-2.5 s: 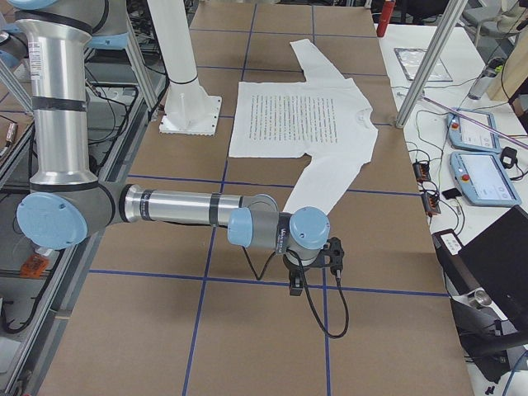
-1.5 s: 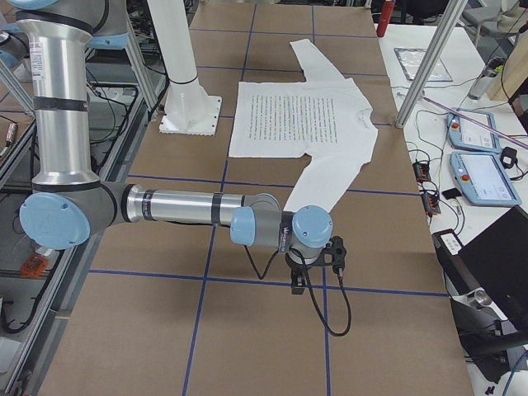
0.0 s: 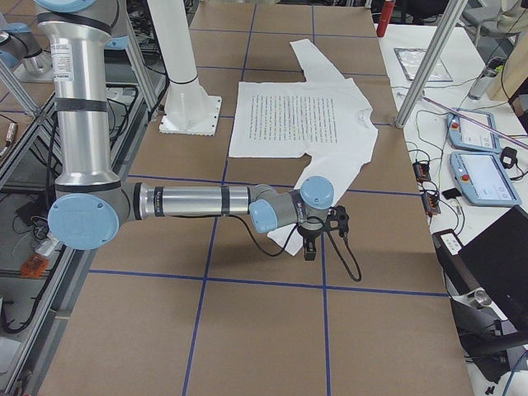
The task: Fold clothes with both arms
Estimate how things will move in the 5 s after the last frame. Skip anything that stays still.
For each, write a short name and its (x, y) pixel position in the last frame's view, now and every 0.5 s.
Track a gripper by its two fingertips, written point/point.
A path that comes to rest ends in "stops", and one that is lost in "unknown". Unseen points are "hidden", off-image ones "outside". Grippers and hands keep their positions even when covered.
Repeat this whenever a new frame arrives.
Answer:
robot's right gripper: (304, 230)/(307, 255) (305, 229)/(307, 253) (293, 228)/(297, 252) (288, 229)/(293, 251) (285, 234)/(290, 254) (284, 238)/(288, 257) (283, 239)/(286, 254) (285, 240)/(286, 247) (288, 230)/(289, 231) (296, 203)/(296, 204) (310, 169)/(310, 170)

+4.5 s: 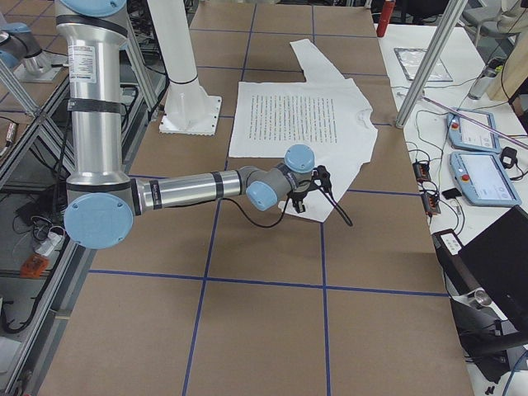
white printed long-sleeve shirt: (313, 130) (313, 127) (313, 123) (311, 120) (310, 117) stops
robot's right gripper: (296, 203)/(296, 204) (310, 169)/(310, 170) (318, 132)/(318, 133) (322, 110)/(322, 110) (323, 73)/(324, 74) (314, 60)/(314, 61) (310, 75)/(310, 76) (310, 78)/(310, 79) (308, 68)/(311, 76) (305, 63)/(310, 78) (307, 75)/(310, 89)

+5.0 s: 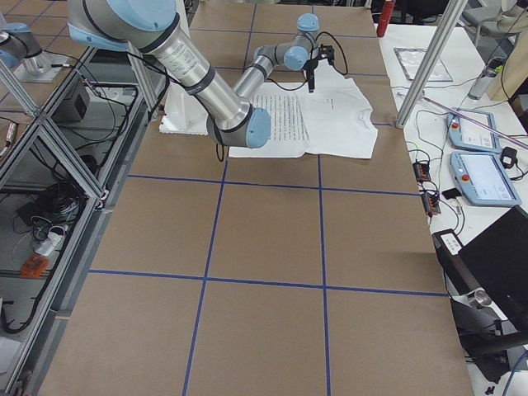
robot's left gripper: outside/(299, 4) (297, 10)/(296, 16) (296, 15)/(296, 21) (297, 20)/(298, 28) (296, 29)/(296, 37) (300, 34)/(301, 42) (301, 36)/(301, 43) stops
robot's right gripper: (308, 77)/(311, 92) (323, 112)/(326, 127) (321, 144)/(326, 161) (314, 166)/(321, 184) (307, 167)/(314, 186) (304, 166)/(311, 185) (305, 164)/(311, 183) stops

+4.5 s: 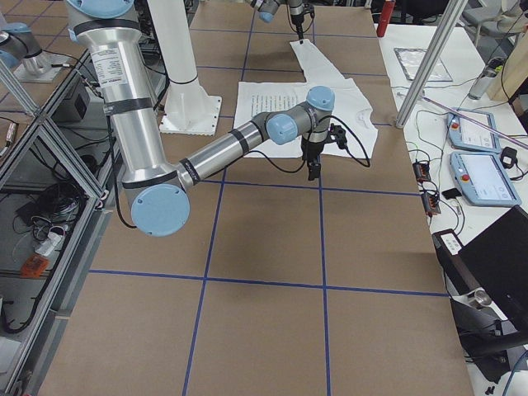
robot's left gripper: (300, 38)/(301, 44) (300, 39)/(301, 44) (300, 39)/(301, 44) (300, 40)/(301, 44) (300, 41)/(300, 45) (301, 43)/(301, 43) (303, 42)/(304, 42) (318, 43)/(318, 43) (326, 41)/(326, 41) (331, 33)/(331, 33) (333, 29)/(333, 29)
robot's right gripper: (305, 160)/(311, 179) (305, 160)/(311, 179) (305, 161)/(311, 180) (305, 161)/(311, 180) (304, 160)/(310, 179) (305, 160)/(311, 179) (304, 162)/(310, 181) (296, 169)/(301, 189) (295, 173)/(299, 193) stops

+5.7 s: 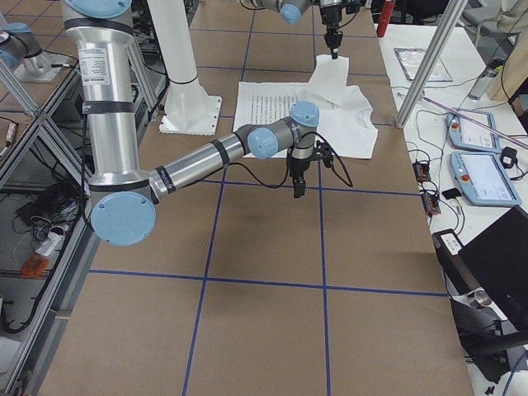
robot's left gripper: (334, 60)/(335, 60) (328, 87)/(328, 87) (316, 111)/(316, 111) (309, 119)/(310, 119) (308, 119)/(308, 119) (304, 115)/(310, 116) (296, 99)/(303, 98) (289, 81)/(293, 82) (282, 67)/(284, 70) stops
robot's right gripper: (292, 177)/(297, 197) (292, 179)/(296, 199) (292, 180)/(296, 200) (293, 179)/(297, 198) (295, 177)/(299, 197) (296, 178)/(299, 197) (296, 171)/(297, 191) (276, 155)/(277, 174) (253, 148)/(251, 164) (241, 145)/(240, 161) (239, 143)/(238, 158)

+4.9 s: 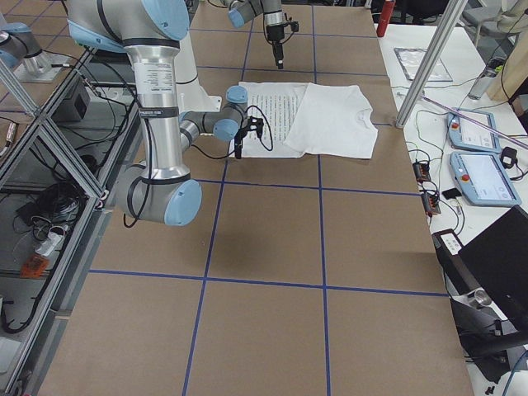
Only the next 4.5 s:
robot's left gripper: (278, 66)/(281, 70) (278, 67)/(281, 70) (278, 67)/(281, 70) (278, 67)/(280, 70) (278, 66)/(280, 69) (278, 66)/(280, 69) (278, 66)/(280, 69) (278, 66)/(280, 69) (274, 63)/(276, 68) (258, 67)/(260, 74)
robot's right gripper: (240, 143)/(239, 158) (237, 145)/(236, 160) (236, 148)/(234, 161) (235, 149)/(233, 162) (233, 147)/(231, 160) (233, 149)/(231, 160) (232, 153)/(231, 157) (232, 152)/(232, 152) (232, 146)/(232, 147) (232, 139)/(232, 140)

